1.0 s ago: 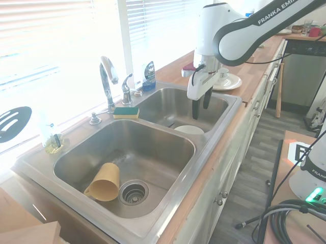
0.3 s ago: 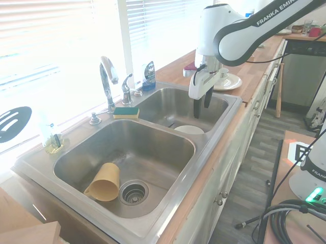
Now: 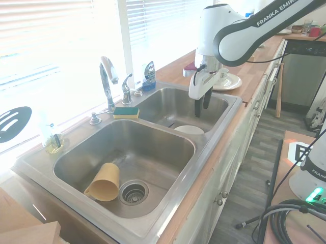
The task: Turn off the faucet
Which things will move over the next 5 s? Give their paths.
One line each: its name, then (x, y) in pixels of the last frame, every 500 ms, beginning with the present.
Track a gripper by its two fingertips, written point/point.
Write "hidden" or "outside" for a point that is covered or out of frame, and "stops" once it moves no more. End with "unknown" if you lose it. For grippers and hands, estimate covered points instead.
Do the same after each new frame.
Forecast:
robot gripper: (198, 117)/(205, 109) (199, 115)/(204, 110) (197, 111)/(199, 110) (169, 97)/(171, 96) (136, 87)/(137, 86) (129, 76)/(130, 76) (127, 75)/(128, 75) (129, 79)/(130, 78) (134, 86)/(136, 85) (150, 91)/(151, 90) (173, 105)/(175, 104)

